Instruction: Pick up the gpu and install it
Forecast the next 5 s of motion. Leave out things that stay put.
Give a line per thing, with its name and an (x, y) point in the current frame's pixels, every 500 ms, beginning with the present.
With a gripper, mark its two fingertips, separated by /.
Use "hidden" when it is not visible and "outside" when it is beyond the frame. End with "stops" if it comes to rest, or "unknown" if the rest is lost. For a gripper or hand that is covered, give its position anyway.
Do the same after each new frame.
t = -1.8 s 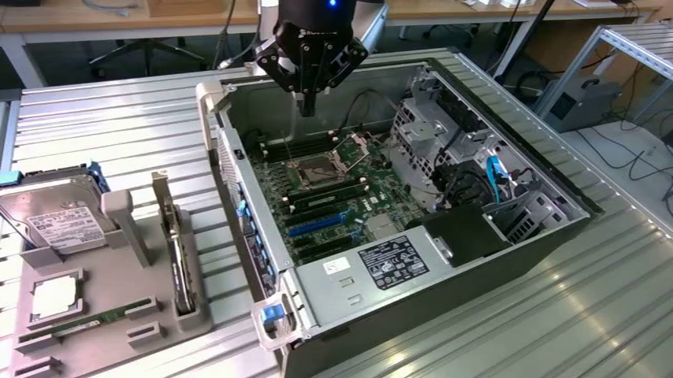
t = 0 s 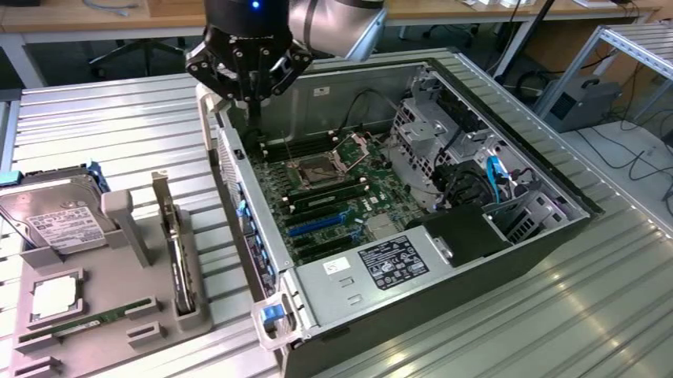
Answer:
gripper: (253, 118)/(253, 118) (234, 121)/(233, 121) (200, 127)/(199, 127) (180, 131)/(179, 131) (164, 135)/(163, 135) (156, 137)/(155, 137) (155, 137)/(155, 137) (154, 138)/(154, 138) (153, 142)/(152, 142) (151, 149)/(150, 149) (148, 158)/(147, 158)

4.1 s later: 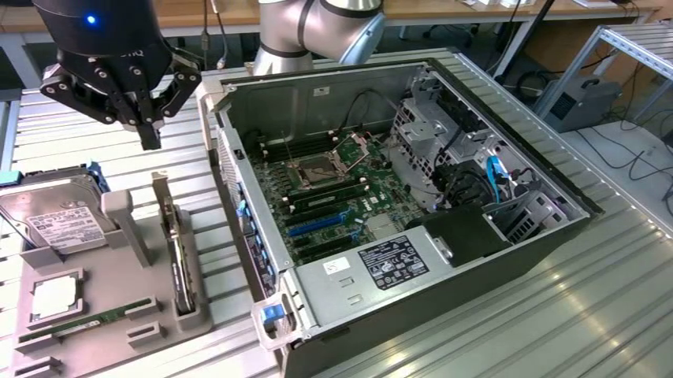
gripper: (153, 142)/(152, 142) (150, 152)/(150, 152) (147, 159)/(147, 159) (147, 159)/(147, 159) (147, 159)/(147, 159) (147, 161)/(146, 161) (143, 173)/(142, 173) (141, 182)/(140, 182) (143, 192)/(142, 192) (145, 200)/(144, 200) (145, 202)/(144, 202)

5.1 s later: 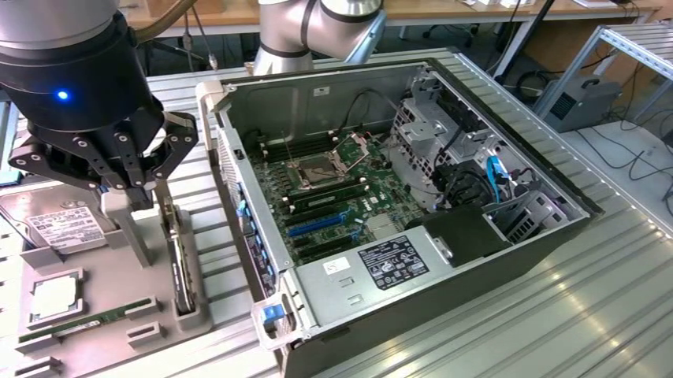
gripper: (145, 202)/(144, 202) (145, 202)/(144, 202) (147, 201)/(142, 202) (159, 199)/(129, 204) (162, 207)/(133, 212) (166, 217)/(138, 222) (168, 222)/(141, 227) (170, 228)/(143, 233) (172, 236)/(146, 241) (172, 238)/(146, 243) (177, 237)/(141, 244)

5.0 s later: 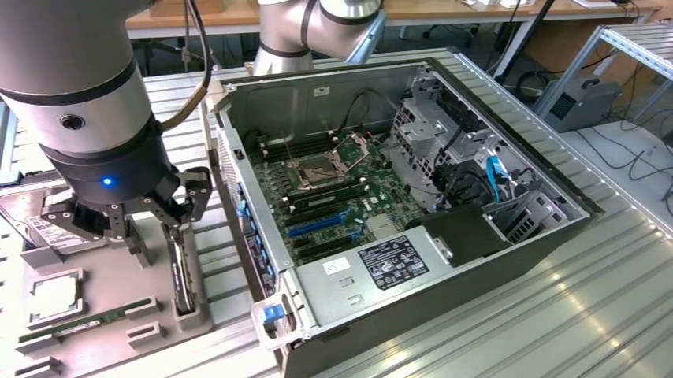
gripper: (177, 237)/(141, 244) (179, 238)/(140, 246) (180, 241)/(142, 249) (182, 241)/(145, 249) (186, 243)/(149, 251) (188, 245)/(151, 253) (189, 249)/(153, 257) (193, 260)/(159, 267) (192, 260)/(166, 266) stops

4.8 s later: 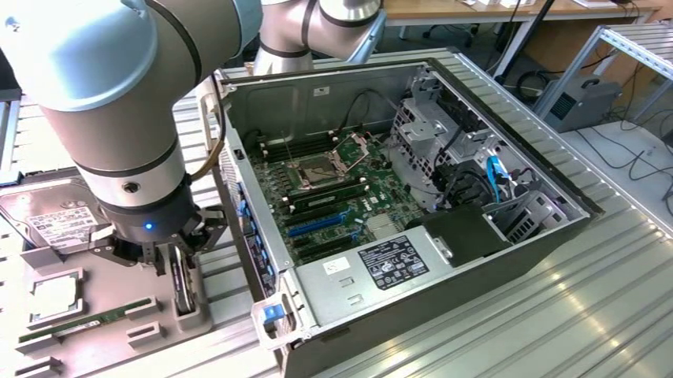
graphics card: (176, 250) (176, 250) (175, 250) (175, 250) (175, 250) (175, 250) (174, 248) (172, 244) (168, 237) (163, 228) (157, 217)
gripper: (191, 260)/(165, 266) (192, 260)/(165, 266) (189, 261)/(168, 265) (186, 262)/(171, 265) (186, 262)/(171, 265) (186, 262)/(171, 265) (185, 261)/(171, 264) (183, 255)/(168, 258) (179, 244)/(163, 248) (174, 232)/(157, 236) (166, 212)/(148, 216)

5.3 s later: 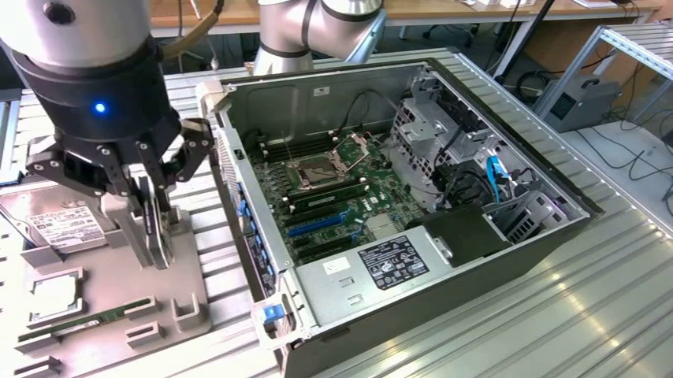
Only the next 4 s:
graphics card: (154, 210) (146, 191) (140, 174) (135, 162) (135, 157) (137, 157) (171, 151) (224, 143) (265, 137)
gripper: (162, 202)/(143, 206) (154, 181)/(133, 185) (147, 165)/(125, 169) (142, 151)/(119, 155) (142, 151)/(119, 154) (145, 150)/(122, 154) (180, 144)/(158, 147) (224, 136)/(205, 138) (268, 128)/(249, 130)

